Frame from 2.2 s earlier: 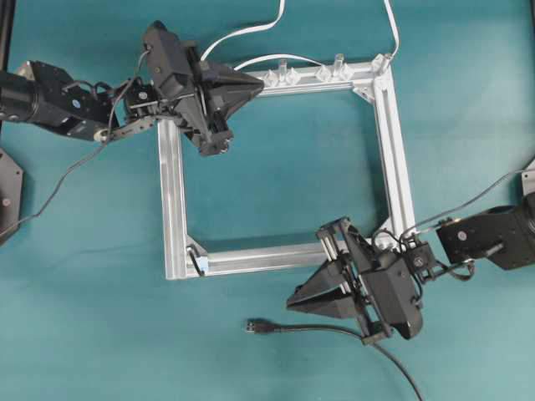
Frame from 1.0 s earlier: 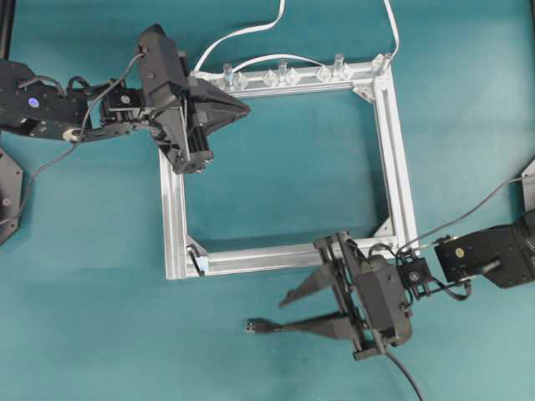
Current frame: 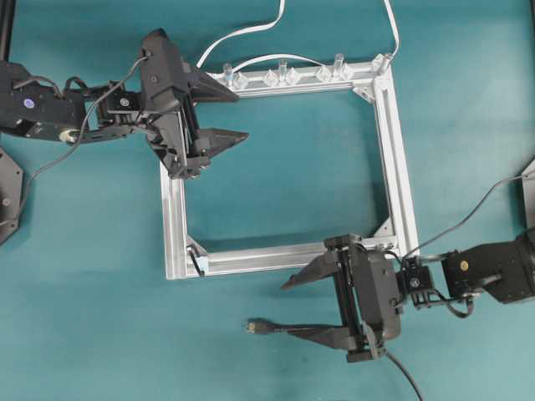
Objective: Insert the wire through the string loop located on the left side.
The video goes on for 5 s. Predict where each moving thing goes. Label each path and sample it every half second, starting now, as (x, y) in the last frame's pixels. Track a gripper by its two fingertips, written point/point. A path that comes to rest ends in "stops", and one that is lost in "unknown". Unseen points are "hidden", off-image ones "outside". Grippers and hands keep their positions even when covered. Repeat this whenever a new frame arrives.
black USB cable: (336, 330) (336, 330) (336, 330) (336, 330) (336, 330) (336, 330) (336, 330) (340, 333) (344, 333) (346, 331) (348, 323)
robot's left gripper: (236, 93)/(248, 140) (234, 95)/(246, 141) (231, 96)/(244, 142) (231, 97)/(243, 143) (232, 100)/(243, 146) (233, 105)/(244, 151) (232, 108)/(243, 154) (232, 108)/(243, 154) (233, 111)/(243, 158) stops
robot's right gripper: (294, 339)/(285, 287) (293, 346)/(286, 295) (292, 352)/(285, 303) (295, 352)/(288, 304) (295, 348)/(289, 311) (295, 346)/(292, 327) (296, 348)/(293, 329) (293, 345)/(291, 337) (292, 346)/(291, 338) (288, 348)/(287, 339) (286, 330)/(284, 321)

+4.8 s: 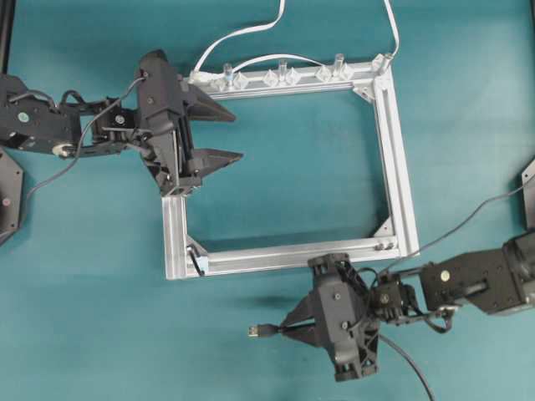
black USB cable: (346, 328) (351, 316) (356, 301) (359, 286) (358, 275) (357, 271) (356, 270) (348, 270) (346, 271) (342, 271) (330, 270)
robot's left gripper: (233, 113)/(242, 160) (231, 116)/(240, 163) (230, 117)/(239, 164) (227, 121)/(235, 167) (224, 127)/(232, 173) (223, 130)/(231, 176) (211, 129)/(218, 176) (176, 149)/(179, 197) (150, 168)/(150, 216) (150, 173)/(148, 220) (150, 175)/(148, 223)
robot's right gripper: (287, 339)/(285, 330) (285, 322)/(284, 313) (280, 308)/(279, 299) (277, 280)/(276, 271) (273, 264)/(272, 256) (272, 262)/(271, 253) (272, 260)/(271, 251) (259, 262)/(259, 254) (257, 264)/(256, 255) (255, 264)/(254, 256) (230, 267)/(230, 259)

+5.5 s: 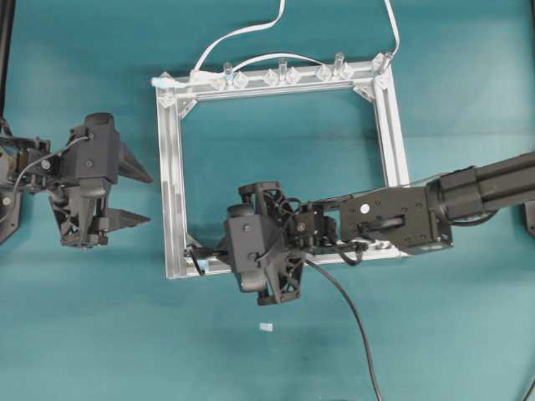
black USB cable: (318, 270) (304, 269) (301, 270) stops
robot's left gripper: (149, 176)/(147, 224) (147, 177)/(145, 225) (145, 178)/(143, 225) (145, 179)/(143, 227) (153, 213)/(144, 262) (164, 241)/(156, 289) (171, 244)/(163, 292) (194, 250)/(188, 297) (191, 261)/(189, 277) stops
robot's right gripper: (218, 262)/(218, 253) (201, 266)/(200, 257) (198, 267)/(198, 258) stops

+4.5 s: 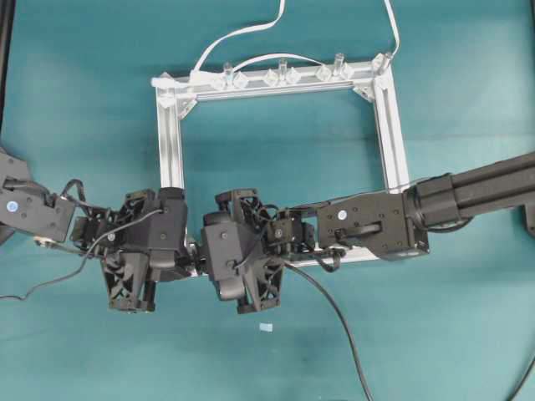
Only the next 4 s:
black USB cable: (301, 272) (300, 272) (297, 275) (298, 302) (300, 330) stops
robot's left gripper: (189, 259)/(187, 276) (189, 258)/(188, 274) (181, 257)/(180, 273) (138, 246)/(136, 262) (123, 242)/(120, 258) (121, 242)/(119, 258) (120, 225)/(115, 275) (121, 226)/(115, 273) (117, 211)/(110, 260)
robot's right gripper: (196, 268)/(195, 259) (197, 269)/(196, 258) (202, 291)/(197, 236) (215, 289)/(210, 235) (215, 289)/(210, 235) (215, 289)/(210, 235) (215, 289)/(210, 235) (214, 289)/(209, 235) (198, 262)/(196, 203)

